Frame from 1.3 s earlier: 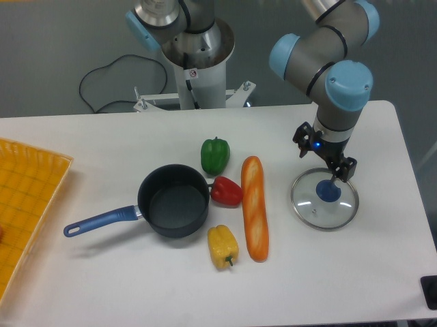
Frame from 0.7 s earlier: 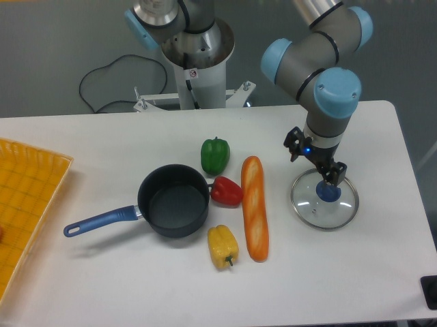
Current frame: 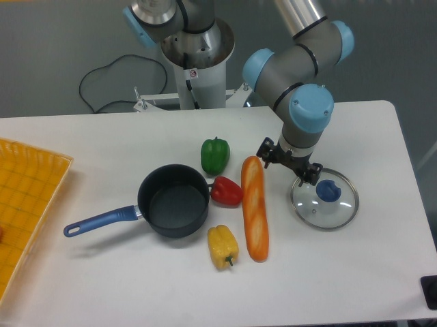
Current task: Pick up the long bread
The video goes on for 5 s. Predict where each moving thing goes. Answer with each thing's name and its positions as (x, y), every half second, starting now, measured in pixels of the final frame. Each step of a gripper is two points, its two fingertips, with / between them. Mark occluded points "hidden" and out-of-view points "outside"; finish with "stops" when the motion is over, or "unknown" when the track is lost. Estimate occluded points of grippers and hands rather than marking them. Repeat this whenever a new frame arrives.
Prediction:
long bread loaf: (255, 208) (255, 208) (255, 208) (255, 208) (255, 208) (261, 208) (269, 207) (263, 202) (230, 189) (196, 175) (183, 164)
gripper: (297, 181)/(265, 166) (281, 188)/(249, 175) (276, 194)/(245, 181) (271, 196)/(242, 183) (266, 195)/(246, 186) (261, 194)/(253, 190) (270, 193)/(264, 190) (270, 183)/(264, 181) (243, 175)/(237, 172) (198, 154)/(192, 151) (178, 138)/(173, 134)

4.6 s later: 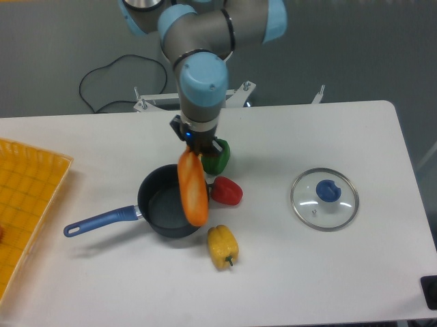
long bread loaf: (193, 174) (182, 162) (179, 165) (180, 173) (179, 179) (177, 186) (175, 192) (175, 199) stops
dark saucepan with blue handle: (164, 204) (164, 204) (164, 204) (164, 204) (166, 206) (169, 208) (171, 211) (173, 216) (175, 220) stops
yellow bell pepper: (223, 246) (223, 246) (223, 246) (223, 246) (223, 246) (223, 247) (225, 251) (228, 256) (230, 259) stops
gripper: (194, 153)/(188, 149) (179, 137)/(174, 133) (183, 151)/(178, 146) (185, 159)/(179, 155) (185, 163)/(179, 159) (184, 167)/(178, 163) (181, 174)/(175, 170) (181, 182)/(175, 178) (193, 190)/(167, 176) (206, 188)/(173, 172) (222, 166)/(186, 152)

